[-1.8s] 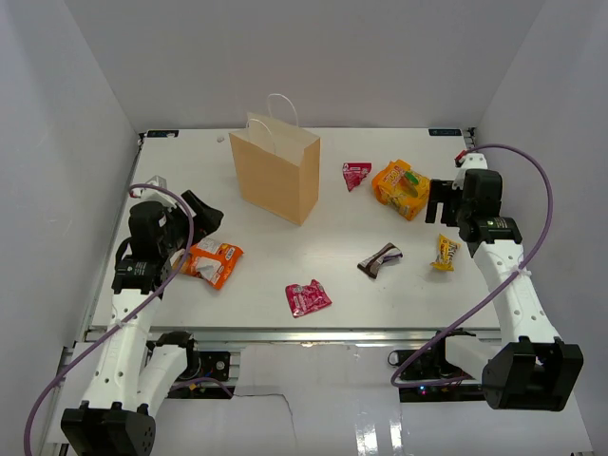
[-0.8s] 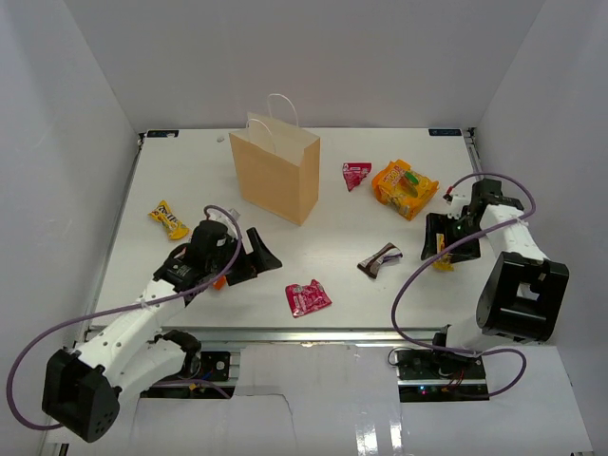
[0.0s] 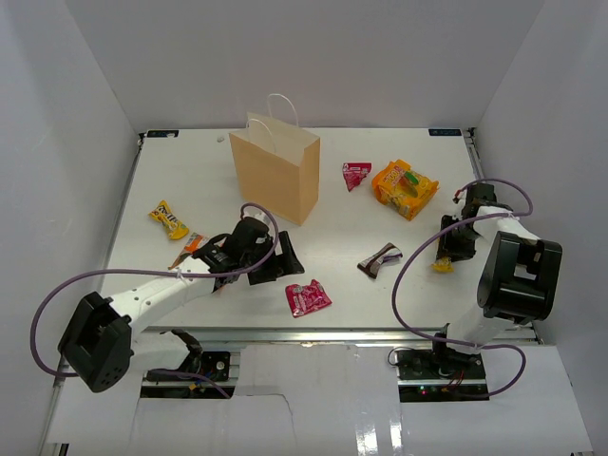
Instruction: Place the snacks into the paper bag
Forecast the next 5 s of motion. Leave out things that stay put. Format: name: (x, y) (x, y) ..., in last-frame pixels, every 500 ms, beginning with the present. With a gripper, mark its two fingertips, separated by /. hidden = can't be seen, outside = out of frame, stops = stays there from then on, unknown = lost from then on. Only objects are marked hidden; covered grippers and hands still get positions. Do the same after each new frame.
yellow candy packet: (445, 254) (420, 222) (364, 173) (313, 146) hidden hidden hidden hidden hidden hidden hidden
red snack packet: (308, 298) (308, 298) (308, 298) (308, 298) (308, 298) (308, 298) (307, 297) (306, 294) (305, 291) (294, 155) hidden
robot's left gripper: (276, 277)/(302, 269) (275, 289)/(303, 283) (277, 290)/(306, 287) (276, 289)/(305, 285) (274, 291)/(303, 289) (278, 285)/(307, 286) (291, 288)/(317, 301) (297, 282)/(315, 302) (305, 283)/(309, 288) (307, 128)/(314, 129) (286, 106)/(293, 107)
robot's right gripper: (438, 257)/(451, 260) (431, 242)/(433, 243) (354, 182)/(355, 179) (302, 152)/(303, 149) (291, 139)/(293, 137) (277, 144)/(295, 122) (342, 170)/(359, 143) (368, 224)/(384, 202) (373, 227)/(389, 206) (376, 245)/(391, 225) (376, 246)/(392, 225)

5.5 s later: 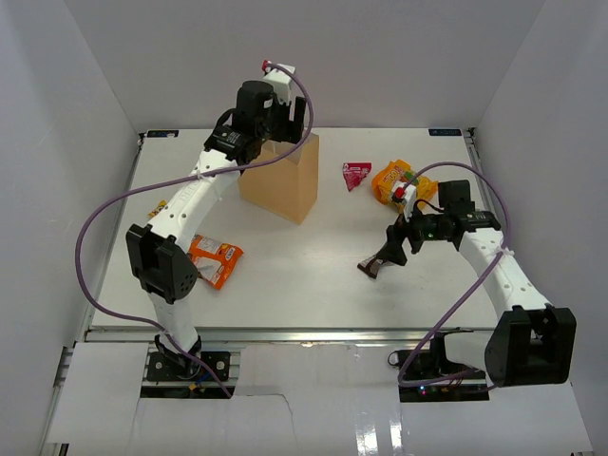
brown and purple snack wrapper: (380, 260) (380, 260) (379, 260) (360, 216) (324, 149) hidden hidden hidden hidden hidden hidden
yellow candy packet: (169, 219) (169, 219) (169, 219) (169, 219) (169, 219) (169, 219) (169, 219) (169, 219) (169, 219) (169, 219) (173, 200)
robot's left gripper: (273, 118)/(302, 125) (260, 94)/(295, 99) (214, 198)/(245, 193) (221, 250)/(245, 235) (224, 261)/(244, 242) (220, 268)/(239, 247) (206, 237)/(229, 216) (157, 226)/(177, 204) (160, 229)/(178, 215) (167, 229)/(176, 221) (172, 211)/(177, 206)
robot's right gripper: (376, 255)/(389, 232) (390, 270)/(379, 241) (381, 267)/(372, 252) (373, 259)/(372, 256) (315, 139)/(316, 138) (279, 124)/(284, 120) (311, 133)/(328, 111) (369, 228)/(384, 209) (374, 232)/(389, 212) stops

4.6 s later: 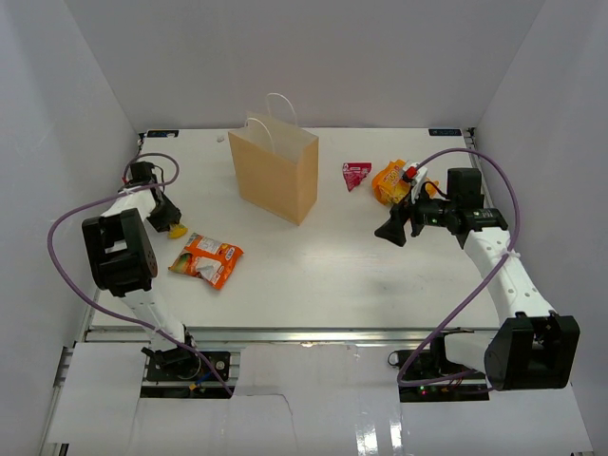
yellow candy packet: (169, 219) (174, 198) (211, 112) (239, 82) (257, 95) hidden hidden hidden hidden hidden hidden
red triangular snack packet: (356, 175) (356, 175) (356, 175) (356, 175) (356, 175) (356, 175) (356, 175) (356, 175) (355, 175) (358, 176) (351, 133)
robot's left gripper: (167, 229)/(176, 222) (172, 206)/(177, 201) (208, 129)/(212, 124) (238, 78)/(242, 72) (258, 110)/(262, 105) (254, 126)/(267, 112) (205, 106)/(232, 93) (191, 249)/(216, 231) (200, 265)/(220, 243) (203, 266)/(221, 243) (206, 269)/(222, 245)
robot's right gripper: (375, 231)/(389, 212) (377, 228)/(391, 208) (377, 225)/(391, 206) (377, 228)/(391, 208) (376, 229)/(390, 210) (375, 227)/(389, 209) (352, 175)/(373, 165) (351, 173)/(376, 167) (347, 182)/(366, 179) (357, 184)/(360, 184) (358, 146)/(359, 145)

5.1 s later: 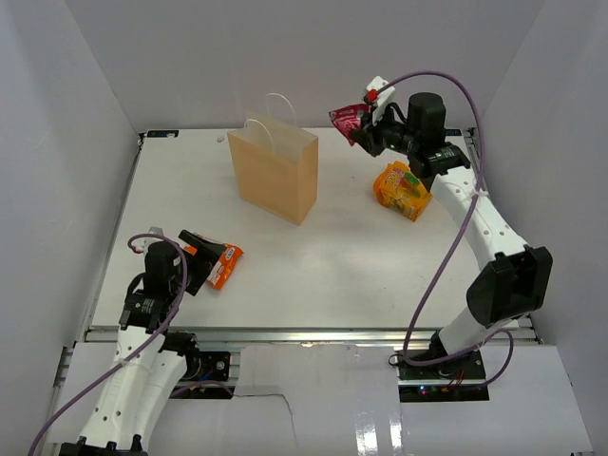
red triangular snack packet: (350, 123) (294, 123) hidden hidden hidden hidden hidden hidden hidden hidden hidden
orange and white snack bag: (207, 260) (207, 260) (207, 260) (208, 260) (210, 259) (208, 242) (200, 151) (249, 92) (274, 78) (284, 107) (283, 106)
robot's left gripper: (208, 270)/(223, 246) (210, 274)/(224, 248) (202, 276)/(216, 248) (195, 275)/(212, 248) (198, 277)/(210, 259) (203, 249)/(205, 246) (191, 156)/(192, 153) (243, 92)/(245, 89) (266, 81)/(267, 78) (276, 112)/(278, 110) (275, 107)/(278, 104)
robot's right gripper: (348, 134)/(349, 133) (291, 133)/(292, 132) (286, 143)/(302, 119) (354, 179)/(371, 154) (366, 205)/(382, 181) (369, 204)/(386, 181) (372, 204)/(389, 182) (374, 208)/(391, 186) (376, 213)/(393, 193) stops

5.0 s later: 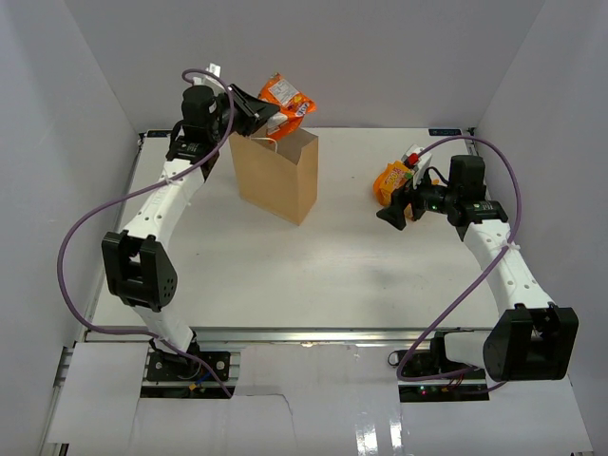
orange and white snack bag: (284, 107) (266, 95) (258, 94) (261, 109) (263, 126) (269, 136) (289, 162) stops
robot's left gripper: (275, 109)/(278, 106) (259, 92)/(261, 90) (250, 97)/(251, 95) (252, 108)/(253, 105) (252, 125)/(254, 123) (255, 132)/(258, 128) (254, 126)/(264, 112) (216, 129)/(243, 116) (199, 224)/(223, 211) (206, 234)/(227, 219) (206, 238)/(227, 222)
robot's right gripper: (377, 213)/(395, 192) (377, 214)/(394, 194) (375, 213)/(393, 193) (375, 213)/(392, 194) (374, 214)/(392, 194) (374, 215)/(391, 196) (375, 215)/(392, 196) (407, 198)/(434, 185) (459, 214)/(493, 212) (457, 222)/(489, 225) (461, 219)/(474, 220)

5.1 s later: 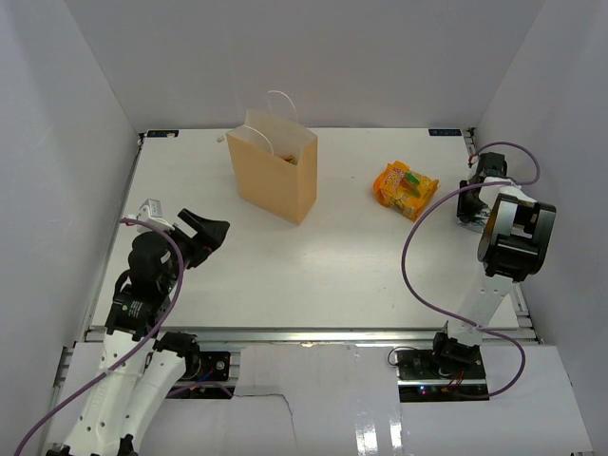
silver snack packet: (476, 219) (448, 201) (380, 150) (306, 120) hidden hidden hidden hidden hidden hidden hidden
large yellow-orange gummy bag: (405, 190) (405, 190) (405, 190) (405, 190) (405, 190) (405, 190) (405, 190) (406, 192) (390, 171) (317, 93) (269, 107)
robot's left gripper: (206, 239)/(226, 222) (207, 241)/(227, 224) (214, 239)/(234, 224) (213, 238)/(232, 224) (212, 242)/(231, 228) (217, 242)/(236, 228) (219, 240)/(238, 227) (219, 240)/(238, 227) (219, 240)/(238, 227) (217, 242)/(236, 229) (214, 242)/(233, 229)
robot's right gripper: (462, 219)/(473, 220) (455, 225)/(460, 225) (372, 156)/(374, 151) (281, 131)/(283, 127) (287, 144)/(301, 122) (356, 178)/(380, 159) (376, 204)/(394, 184) (391, 190)/(392, 190) (392, 162)/(392, 162) (331, 82)/(331, 82) (279, 92)/(280, 92)

